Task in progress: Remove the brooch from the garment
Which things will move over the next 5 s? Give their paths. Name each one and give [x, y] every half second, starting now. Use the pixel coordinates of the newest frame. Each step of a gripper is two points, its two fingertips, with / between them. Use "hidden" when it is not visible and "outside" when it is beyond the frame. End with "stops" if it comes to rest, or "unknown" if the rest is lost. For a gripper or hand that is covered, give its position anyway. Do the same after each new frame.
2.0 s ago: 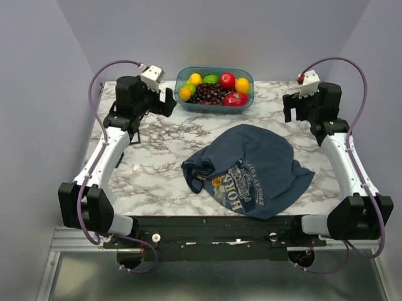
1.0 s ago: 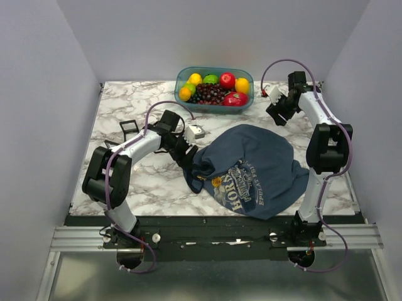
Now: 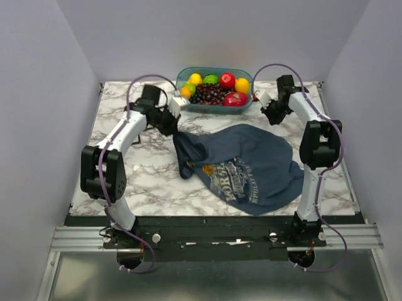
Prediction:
navy printed tank top: [242, 166] [200, 150] [199, 150] [199, 150] [199, 150] [217, 146] [223, 148] [223, 154] stops
robot's left gripper: [178, 134]/[178, 134] [167, 130]/[167, 130] [168, 125]/[168, 125] [168, 118]/[168, 118] [169, 111]/[169, 111] [166, 111]/[166, 111] [164, 122]/[168, 124] [171, 144]/[175, 146] [179, 160]/[184, 163] [177, 159]/[183, 162] [181, 161]/[181, 161]
robot's right gripper: [272, 124]/[272, 124] [267, 148]/[269, 140] [235, 127]/[240, 118] [236, 130]/[238, 126] [235, 139]/[237, 136] [254, 126]/[254, 126] [263, 159]/[263, 156] [255, 145]/[259, 137] [250, 139]/[255, 132] stops

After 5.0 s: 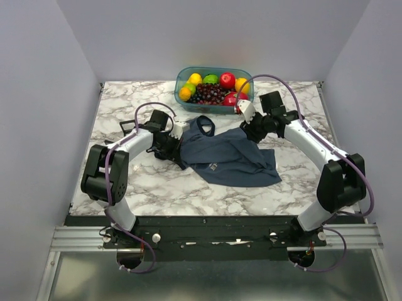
navy printed tank top: [223, 154] [216, 154] [216, 154] [216, 154] [216, 154] [216, 154] [216, 154] [216, 154] [219, 138] [220, 99] [241, 95]
small gold brooch: hidden hidden hidden hidden hidden hidden hidden hidden [167, 143] [165, 95] [173, 105]
round orange brooch: hidden hidden hidden hidden hidden hidden hidden hidden hidden [174, 105] [189, 101]
robot's left gripper: [181, 162]/[181, 162] [160, 144]/[160, 144] [159, 145]/[159, 145] [159, 147]/[159, 147] [160, 147]/[160, 147] [160, 149]/[160, 149] [160, 148]/[160, 148] [160, 147]/[160, 147] [160, 124]/[160, 124] [152, 59]/[152, 59] [152, 52]/[152, 52]
robot's right gripper: [249, 138]/[253, 131] [254, 139]/[259, 131] [254, 155]/[257, 148] [248, 150]/[252, 146] [246, 150]/[250, 147] [245, 149]/[250, 147] [247, 149]/[250, 147] [247, 149]/[247, 149] [276, 95]/[276, 95] [309, 48]/[309, 48] [378, 36]/[378, 36]

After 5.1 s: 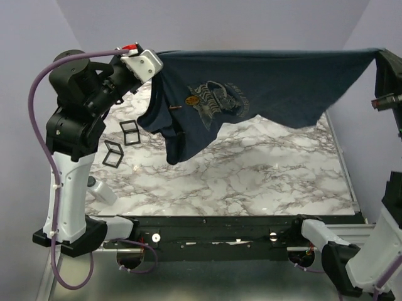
navy printed tank top: [245, 94] [257, 139] [240, 179] [237, 174] [237, 174] [236, 173] [234, 170] stops
small gold brooch: [175, 107] [158, 131] [187, 162] [187, 158] [187, 158] [186, 157] [184, 154] stops
round orange brooch: [192, 100] [181, 138] [197, 171] [200, 166] [200, 166] [200, 165] stops
robot's left gripper: [150, 54]/[150, 54] [156, 71]/[156, 71] [189, 124]/[189, 124] [179, 121]/[184, 127] [175, 149]/[178, 151] [165, 145]/[167, 148] [153, 136]/[156, 139] [161, 126]/[165, 129] [176, 138]/[181, 140] [176, 146]/[182, 147] [180, 150]/[181, 150]
robot's right gripper: [385, 46]/[385, 46] [396, 70]/[396, 70] [306, 115]/[306, 115] [302, 95]/[311, 92] [272, 144]/[275, 139] [274, 139]/[275, 136] [278, 119]/[278, 118] [272, 112]/[277, 105] [241, 126]/[245, 116] [237, 132]/[241, 122] [233, 134]/[237, 124]

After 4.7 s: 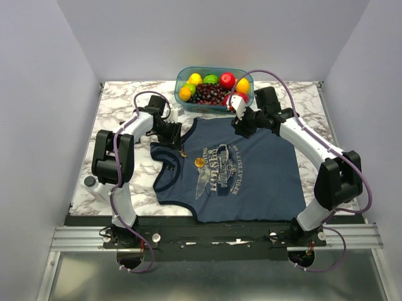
robot's left gripper: [177, 148]/[182, 149] [182, 150]/[182, 150] [179, 156]/[179, 156] [181, 153]/[181, 153] [182, 150]/[182, 150] [182, 150]/[182, 150] [182, 149]/[182, 149] [182, 149]/[182, 149] [182, 148]/[182, 148] [176, 144]/[176, 144] [176, 149]/[176, 149]
robot's right gripper: [235, 132]/[240, 122] [227, 135]/[231, 125] [201, 137]/[206, 132] [190, 148]/[195, 146] [188, 154]/[192, 152] [187, 155]/[191, 154] [186, 154]/[190, 154] [185, 154]/[189, 154] [184, 154]/[187, 155] [196, 138]/[199, 136] [203, 132]/[206, 129]

